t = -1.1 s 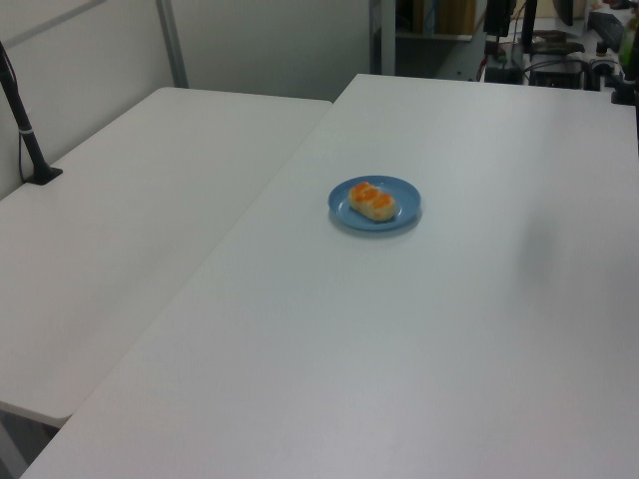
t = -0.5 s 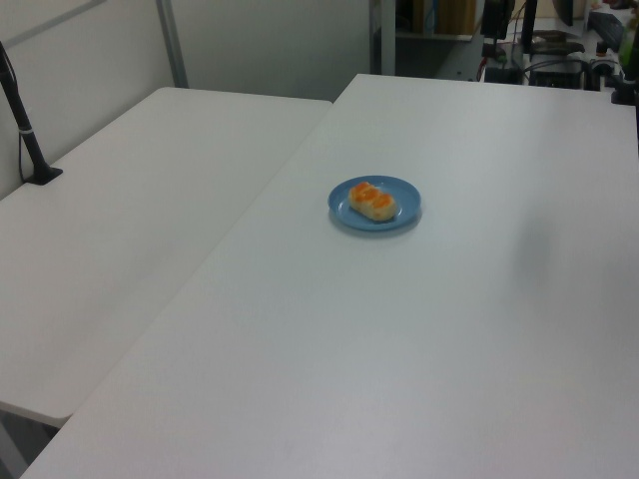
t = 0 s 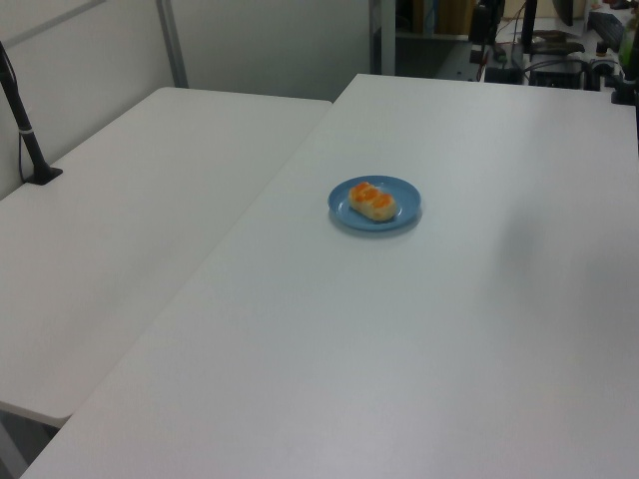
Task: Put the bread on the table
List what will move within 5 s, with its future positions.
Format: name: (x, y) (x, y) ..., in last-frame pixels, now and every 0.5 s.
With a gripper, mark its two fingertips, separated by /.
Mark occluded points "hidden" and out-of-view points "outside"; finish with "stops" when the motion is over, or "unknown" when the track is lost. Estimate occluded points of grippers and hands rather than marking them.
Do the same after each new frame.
orange-topped bread: (372, 202) (372, 202) (372, 202) (372, 201) (371, 199) (376, 185) (411, 140) (464, 111) (472, 129) (477, 137) (478, 137)
gripper: (487, 46)/(475, 63) (440, 108)/(421, 127) (417, 156)/(387, 171) (398, 191)/(366, 205) (382, 200)/(376, 202) (377, 184)/(372, 185) (422, 135)/(419, 137) (472, 106)/(472, 108) (480, 125)/(480, 127) (483, 131)/(484, 136) (486, 117)/(486, 136)

